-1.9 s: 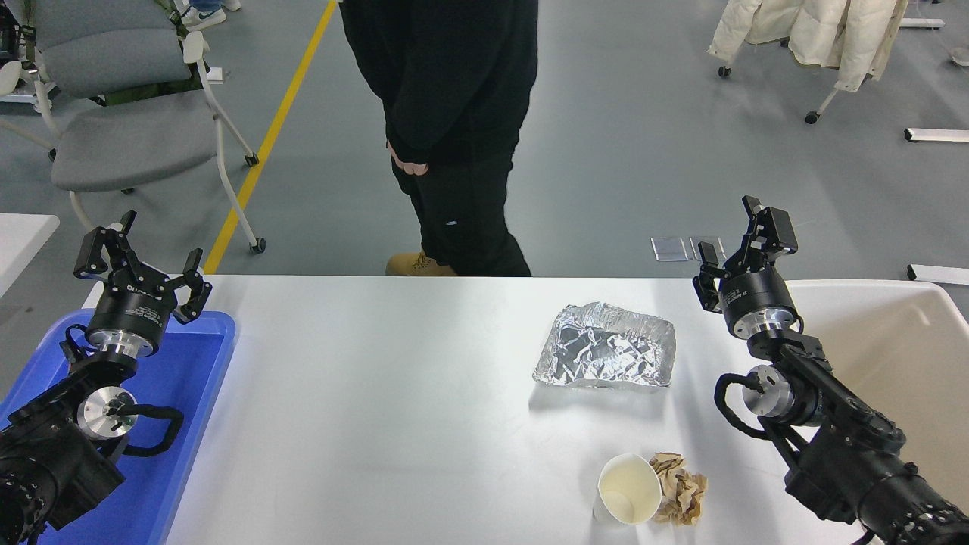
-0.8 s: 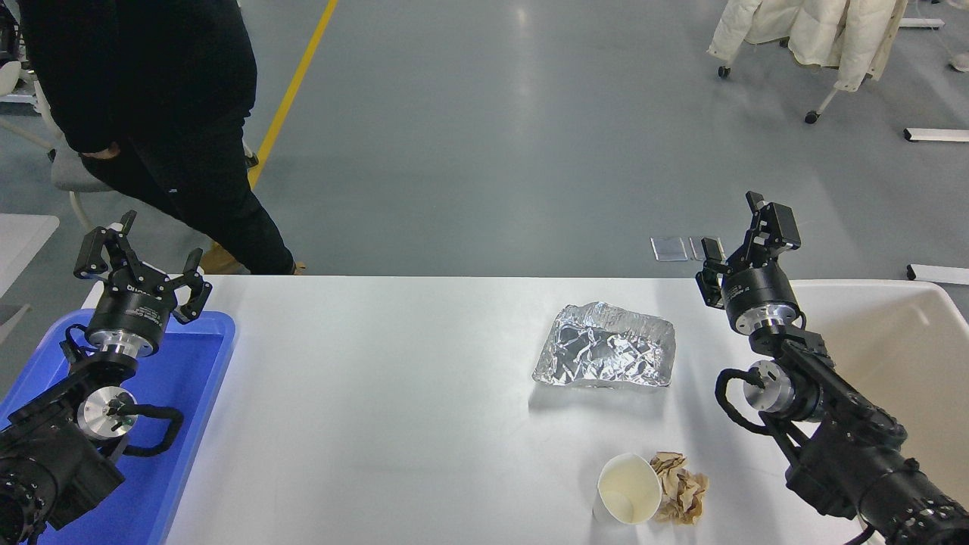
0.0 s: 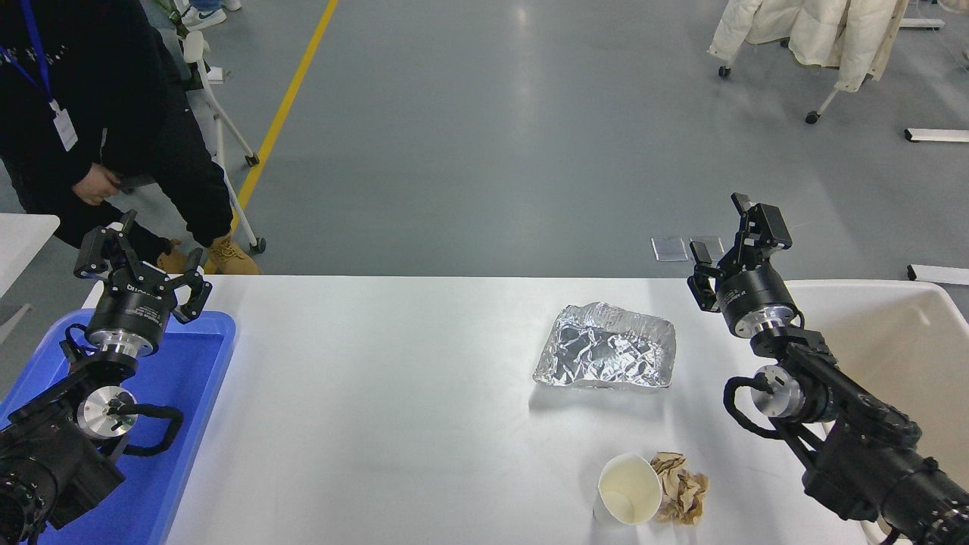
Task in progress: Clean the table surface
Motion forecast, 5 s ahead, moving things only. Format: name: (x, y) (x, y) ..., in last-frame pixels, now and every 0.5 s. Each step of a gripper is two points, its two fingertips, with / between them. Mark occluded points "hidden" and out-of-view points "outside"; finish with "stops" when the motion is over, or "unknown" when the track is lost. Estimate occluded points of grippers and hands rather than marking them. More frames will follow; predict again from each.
white paper cup: (627, 492) (627, 492) (625, 492) (627, 492) (627, 492) (627, 492) (626, 492) (630, 496) (651, 500) (685, 495) (749, 451)
crumpled brown paper: (677, 489) (677, 489) (677, 489) (677, 489) (677, 489) (677, 489) (674, 489) (671, 489) (679, 481) (686, 466) (686, 469)
robot's right gripper: (738, 192)/(699, 236) (702, 191)/(687, 242) (695, 322)/(724, 352) (710, 422)/(760, 427) (661, 471)/(713, 470) (635, 485)/(686, 484) (632, 497)/(680, 494) (640, 499)/(644, 499) (665, 503)/(665, 503) (690, 497)/(690, 497) (758, 452)/(758, 452)

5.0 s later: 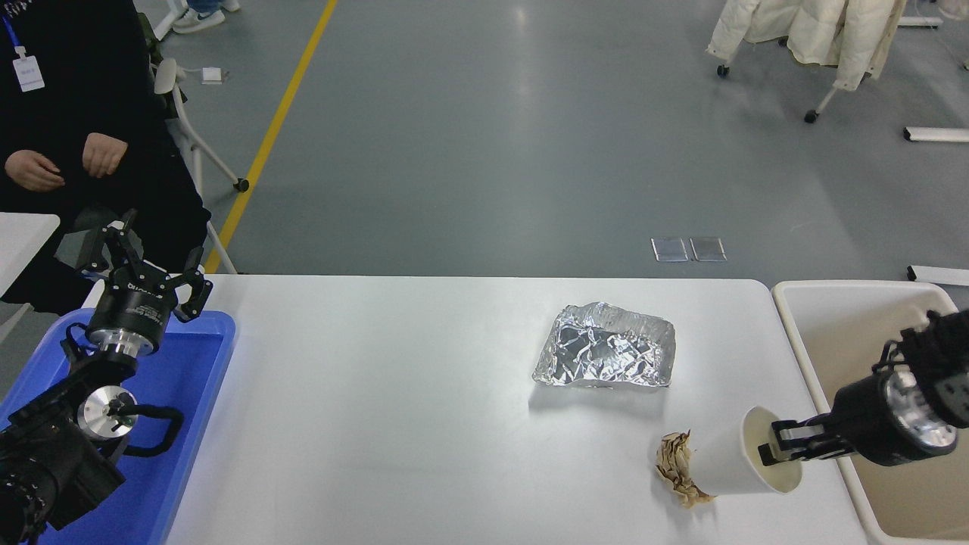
white paper cup: (746, 454) (855, 333) (924, 291) (938, 285) (924, 316) (913, 354) (904, 383) hidden hidden hidden hidden
robot's right gripper: (756, 454)/(756, 454) (861, 334)/(861, 334) (957, 285)/(957, 285) outside (936, 327)/(936, 327) (920, 362)/(920, 362) (914, 399)/(914, 399) (901, 375)/(937, 431) (933, 348)/(966, 405) outside (948, 244)/(926, 305)

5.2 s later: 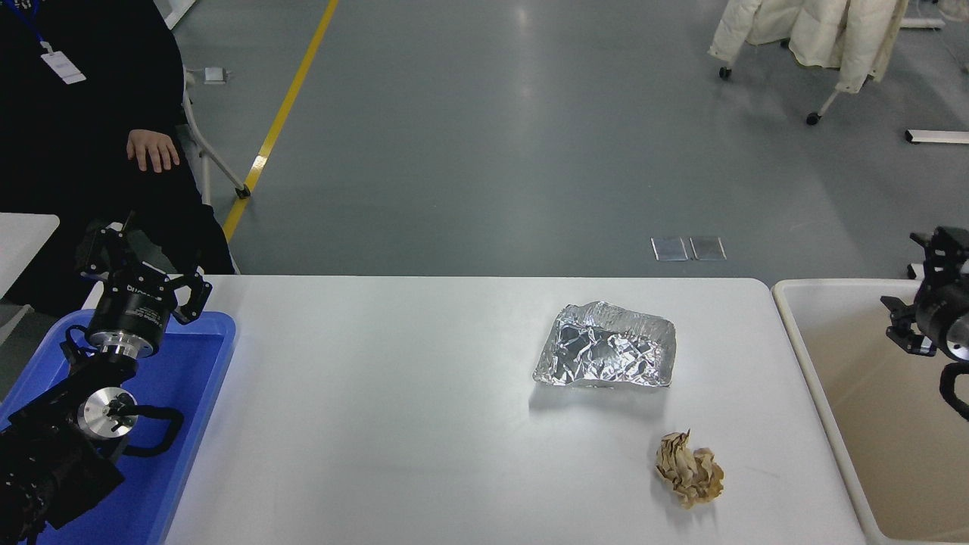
robot's right gripper: (908, 228)/(876, 286) (790, 239)/(750, 287) (738, 236)/(694, 278) (723, 238)/(678, 279) (729, 240)/(683, 280) (761, 225)/(712, 263) (659, 245)/(666, 288) (644, 305)/(684, 320) (648, 342)/(693, 349) (645, 356)/(688, 363) (644, 361)/(644, 361)

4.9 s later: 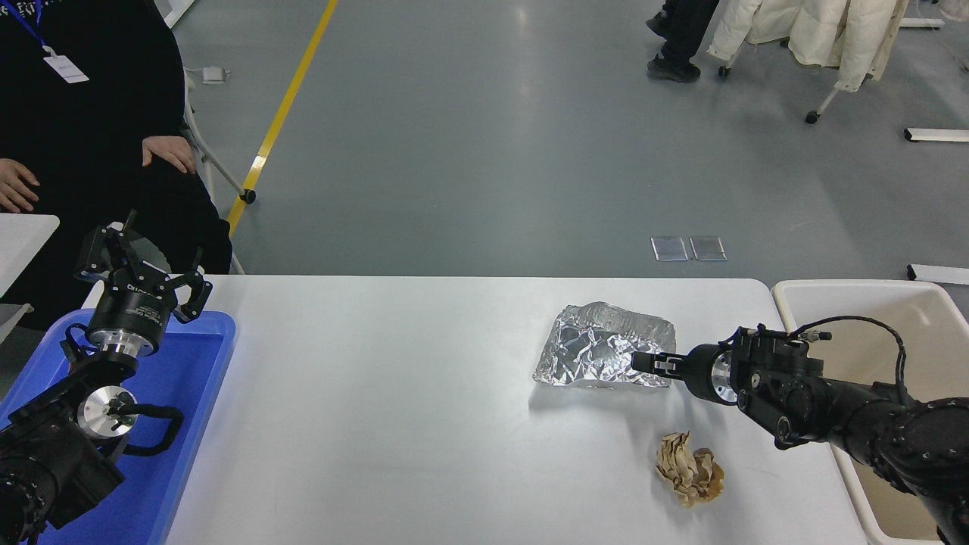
aluminum foil tray: (606, 347) (604, 368) (612, 360) (652, 336) (754, 304) (811, 289) (888, 276) (919, 285) (927, 330) (922, 358) (900, 377)
robot's right gripper: (638, 361)/(650, 362) (642, 365)/(642, 365) (646, 359)/(646, 359) (693, 329)/(693, 329) (796, 297)/(796, 297) (853, 283)/(853, 283) (943, 284)/(943, 284) outside outside outside (946, 428)/(946, 428)

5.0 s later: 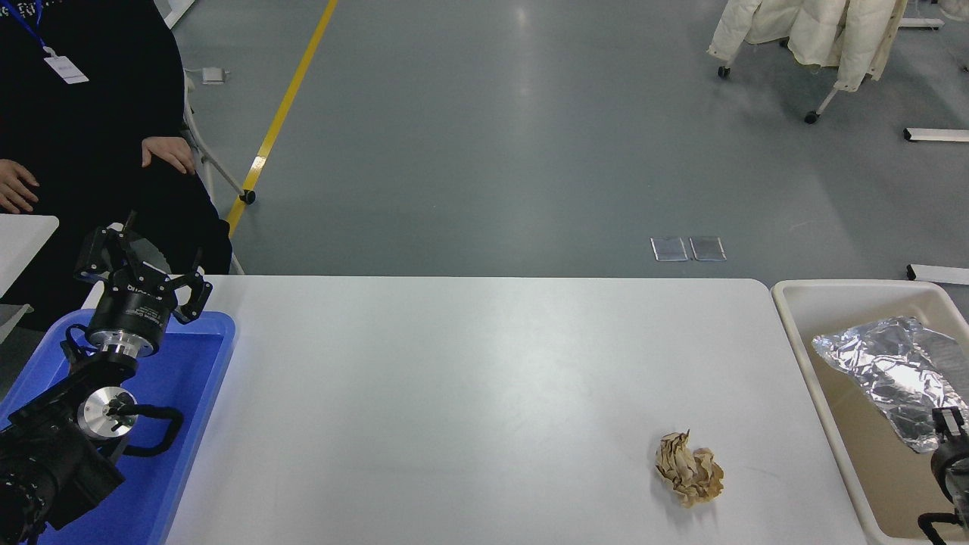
aluminum foil tray: (901, 377) (875, 389) hidden hidden hidden hidden hidden hidden hidden hidden hidden
robot's right gripper: (946, 427)/(946, 427) (940, 402)/(959, 462) outside outside/(936, 325) (872, 206)/(814, 252) (779, 239)/(728, 279) (746, 252)/(699, 292) (754, 253)/(701, 290) (738, 242)/(709, 289) (720, 313)/(743, 344) (698, 439)/(737, 432)

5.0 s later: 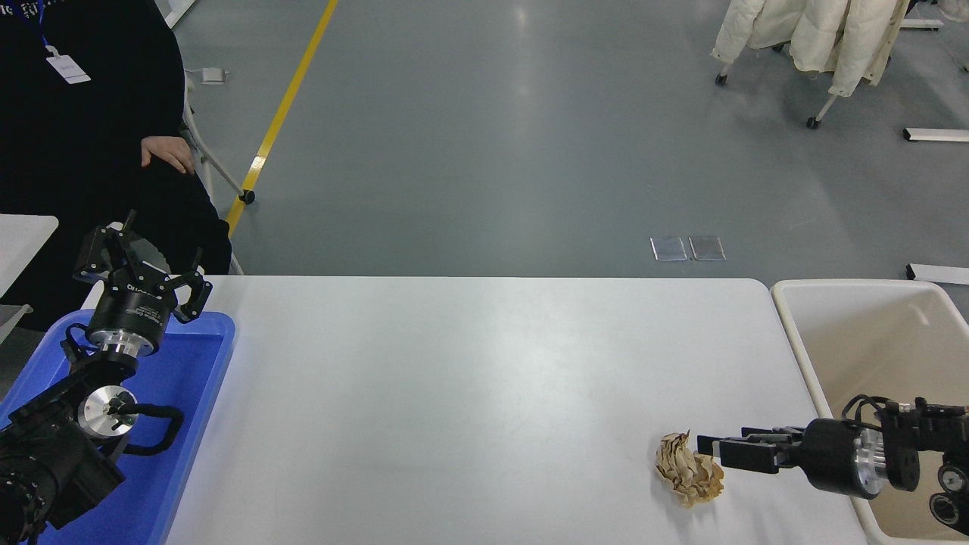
crumpled brown paper: (689, 469) (689, 469) (679, 471) (687, 466) (712, 450) (820, 379) (887, 334) (912, 317) (916, 330) (920, 355) (924, 395)
robot's right gripper: (699, 439)/(738, 431) (662, 466)/(701, 452) (651, 483)/(679, 468) (672, 472)/(672, 472) (701, 453)/(701, 453) (803, 381)/(803, 381) (880, 330)/(880, 330) (908, 311)/(908, 311) (918, 322)/(918, 322) (926, 348)/(926, 348) (924, 388)/(924, 388)

